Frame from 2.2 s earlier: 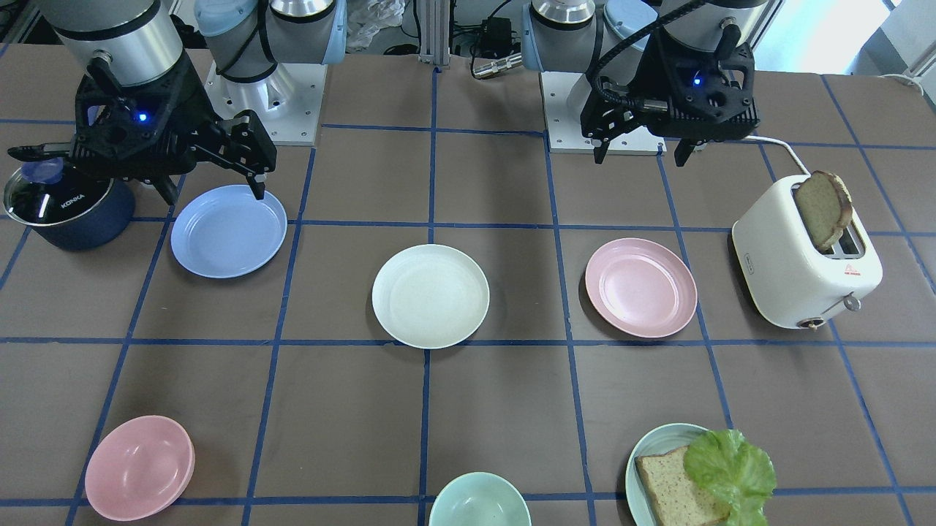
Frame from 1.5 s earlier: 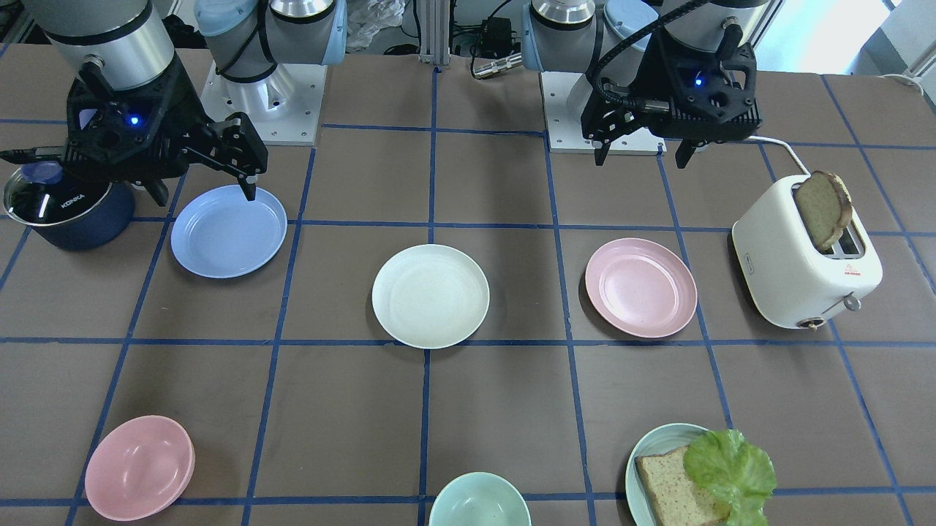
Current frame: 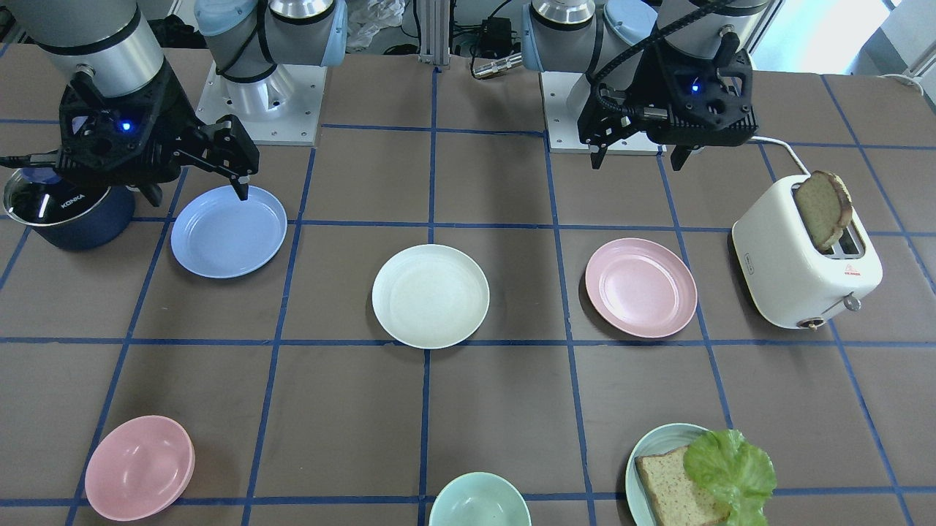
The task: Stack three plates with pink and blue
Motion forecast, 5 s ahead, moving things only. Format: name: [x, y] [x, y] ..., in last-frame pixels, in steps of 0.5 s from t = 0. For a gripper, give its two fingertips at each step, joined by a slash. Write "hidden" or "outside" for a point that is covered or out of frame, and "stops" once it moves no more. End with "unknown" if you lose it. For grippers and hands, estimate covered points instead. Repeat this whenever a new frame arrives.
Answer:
robot's left gripper: [670, 165]/[597, 164] [659, 172]/[589, 171] [636, 223]/[575, 223] [616, 252]/[569, 255] [614, 268]/[573, 274] [620, 279]/[585, 287] [618, 285]/[595, 294] [615, 299]/[592, 307] [608, 304]/[589, 311] [599, 314]/[595, 315] [597, 316]/[594, 317]

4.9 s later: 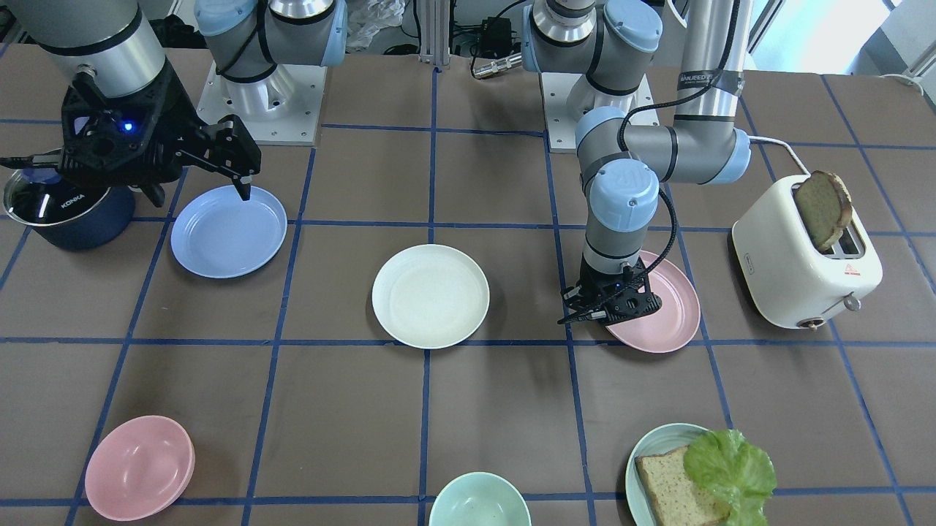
pink plate: [646, 301] [606, 309] [566, 316] [516, 311] [459, 297] [424, 302] [424, 301] [428, 298] stops
robot's left gripper: [598, 315]/[594, 316] [587, 322]/[584, 322] [523, 318]/[520, 318] [450, 296]/[447, 296] [406, 276]/[403, 275] [376, 278]/[374, 277] [374, 278]/[372, 277] [383, 274]/[381, 273] [389, 274]/[373, 271] [398, 264]/[352, 257] [414, 259]/[360, 252]
robot's right gripper: [244, 193]/[166, 200] [244, 193]/[166, 199] [244, 193]/[166, 199] [244, 193]/[166, 199] [244, 193]/[166, 200] [240, 195]/[162, 201] [187, 204]/[106, 211] [141, 206]/[61, 218] [168, 218]/[99, 233] [195, 234]/[137, 244] [205, 233]/[154, 242]

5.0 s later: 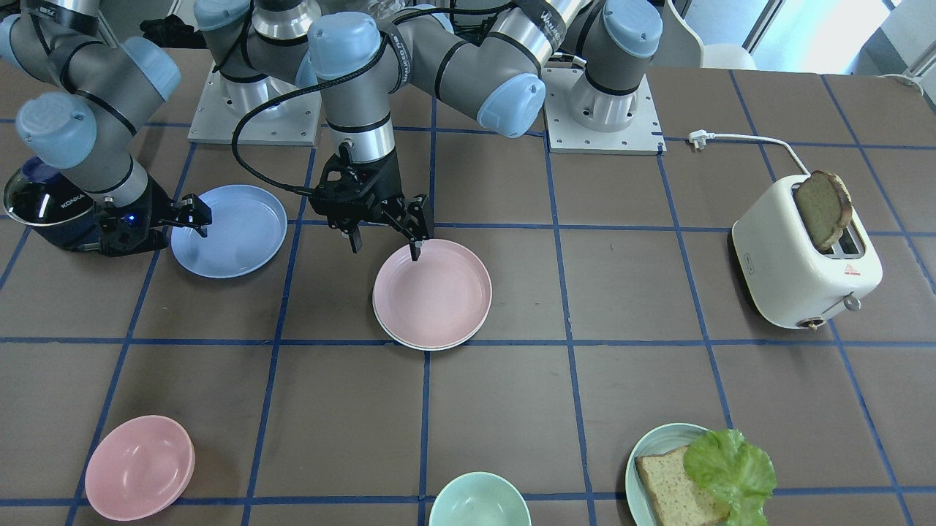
blue plate: [228, 231] [228, 231] [228, 231] [243, 239] [263, 249] [283, 259] [337, 258] [392, 257] [415, 271] [429, 288] [431, 291]
robot's left gripper: [414, 259]/[360, 252] [477, 277]/[416, 272] [557, 271]/[490, 271] [625, 249]/[554, 251] [673, 223]/[600, 226] [679, 186]/[606, 185] [663, 150]/[591, 144] [661, 144]/[590, 138] [659, 151]/[589, 146] [662, 156]/[591, 151] [661, 160]/[590, 156]
robot's right gripper: [205, 233]/[154, 242] [202, 236]/[162, 246] [189, 243]/[180, 245] [187, 248]/[180, 250] [197, 256]/[194, 257] [228, 257]/[225, 258] [278, 255]/[276, 256] [339, 255]/[336, 255] [374, 268]/[371, 269] [387, 268]/[358, 275] [362, 267]/[305, 278]

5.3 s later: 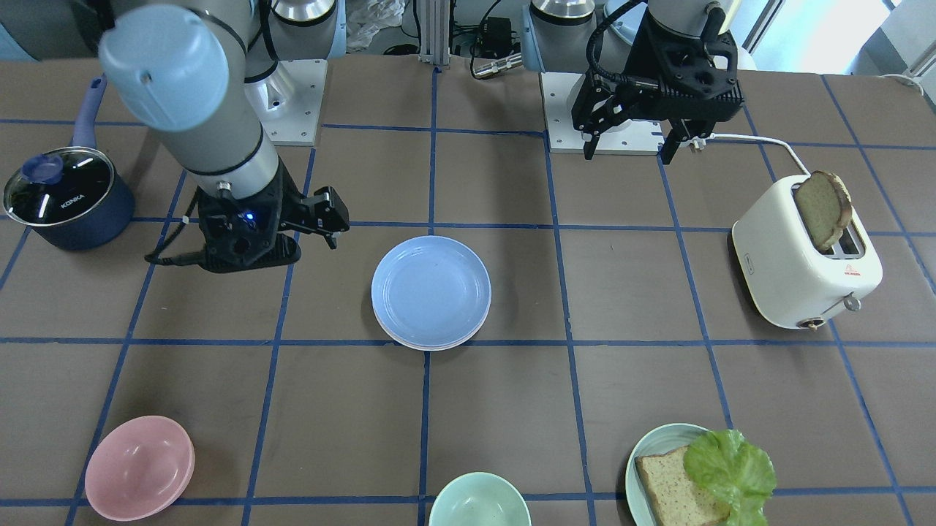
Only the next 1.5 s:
robot's right gripper: [333, 244]/[266, 254] [274, 177]/[195, 184] [232, 174]/[150, 175] [231, 173]/[150, 173]

